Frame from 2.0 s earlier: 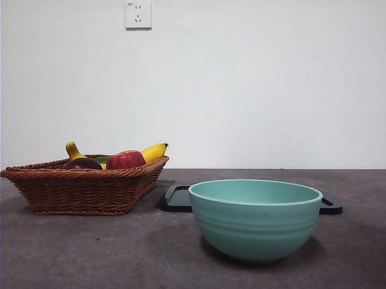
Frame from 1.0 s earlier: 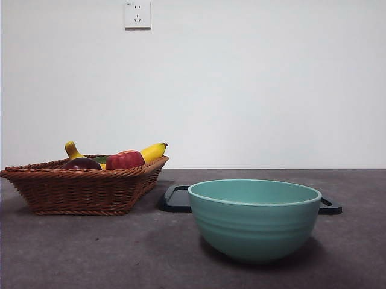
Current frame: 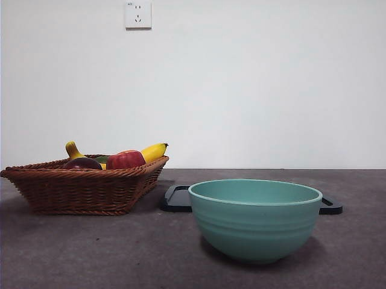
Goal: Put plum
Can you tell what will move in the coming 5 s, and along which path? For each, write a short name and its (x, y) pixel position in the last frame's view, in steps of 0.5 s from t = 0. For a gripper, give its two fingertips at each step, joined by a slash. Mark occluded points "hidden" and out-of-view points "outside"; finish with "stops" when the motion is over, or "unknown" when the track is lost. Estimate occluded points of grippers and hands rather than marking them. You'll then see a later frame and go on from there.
dark purple plum: (83, 176) (83, 176) (83, 176) (83, 176) (82, 176) (81, 175) (128, 80) (216, 119) (249, 195) (251, 211) (254, 210)
left gripper: outside (0, 48)/(17, 25) (26, 79)/(69, 62) (64, 144)/(104, 138) (66, 180)/(105, 178) (70, 179)/(99, 177) (115, 87)/(146, 80) (202, 126)/(235, 115) (239, 202)/(272, 200) (233, 195)/(269, 195) (201, 83)/(237, 69)

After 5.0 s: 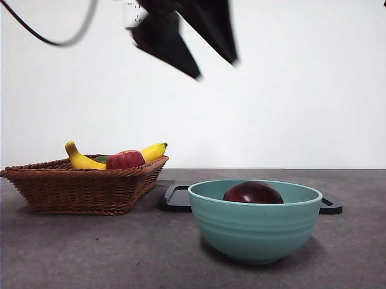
dark purple plum: (254, 210) (254, 210) (254, 210) (254, 210) (254, 209) (247, 180) (239, 152) (241, 172) (241, 176) stops
teal bowl: (255, 220) (255, 220) (255, 220) (255, 220) (256, 220) (249, 189) (240, 158) (240, 177) (240, 181) stops
left gripper: (200, 78)/(235, 64) (66, 39)/(95, 5) (37, 68)/(59, 7) stops
right gripper: outside outside outside (294, 149)/(330, 164) (285, 180)/(308, 186) (279, 176)/(286, 176) (270, 150)/(276, 151) (267, 170)/(272, 171) (269, 122)/(284, 124) (316, 20)/(336, 30) (365, 29)/(383, 50)

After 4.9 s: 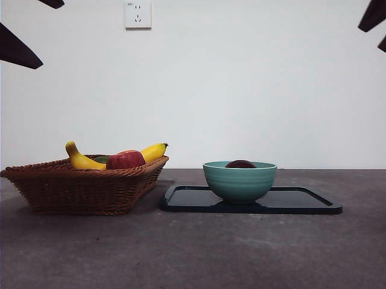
dark purple plum: (241, 176) (241, 176) (241, 176) (241, 176) (241, 176) (241, 176) (239, 175) (239, 175) (238, 110) (129, 3) (88, 80)
left gripper: (39, 67)/(60, 6) (40, 66)/(61, 6) (97, 44)/(122, 2) (190, 84)/(224, 63) (221, 145)/(255, 136) (225, 160)/(259, 156) (225, 175)/(258, 173) (226, 180)/(256, 178) (226, 111)/(253, 106) (115, 2)/(145, 2) (73, 82)/(107, 78)
right gripper: (362, 30)/(382, 50) (375, 25)/(385, 48) (375, 25)/(385, 48) (378, 27)/(385, 50) stops

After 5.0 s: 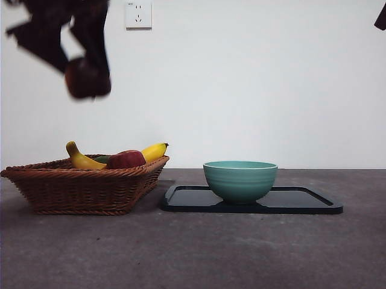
dark purple plum: (88, 78) (85, 137) (84, 174) stops
teal bowl: (240, 181) (240, 181) (240, 181) (240, 181) (240, 181) (240, 181) (240, 181) (240, 181) (242, 178) (252, 104) (265, 59)
left gripper: (73, 79)/(107, 76) (73, 140)/(104, 137) (71, 178)/(106, 176) (68, 140)/(110, 132) (54, 70)/(87, 35) (42, 52)/(67, 0) stops
right gripper: (378, 28)/(385, 51) (378, 28)/(385, 51) (378, 28)/(385, 51) (378, 28)/(385, 51) (378, 28)/(385, 53) (369, 29)/(385, 59) (287, 83)/(316, 98) (260, 157)/(287, 165) (268, 170)/(274, 171) (281, 97)/(286, 98) (304, 46)/(311, 48)

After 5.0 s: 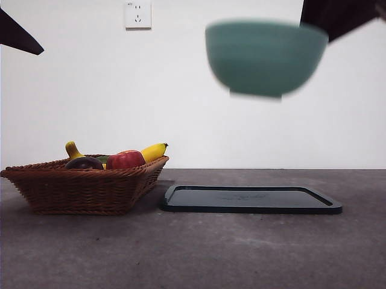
teal bowl: (266, 58) (258, 165) (255, 215) stops
left gripper: (41, 53)/(65, 0) (40, 53)/(64, 0) (40, 54)/(64, 0) (39, 54)/(63, 0) (38, 55)/(62, 0) (37, 55)/(62, 0) (43, 44)/(63, 8) (48, 34)/(59, 18) (51, 30)/(56, 23) outside outside
right gripper: (305, 44)/(312, 46) (291, 145)/(298, 146) (286, 192)/(293, 193) (272, 147)/(296, 151) (301, 40)/(327, 63) (330, 19)/(355, 48) (339, 24)/(354, 42) (341, 29)/(350, 38) stops

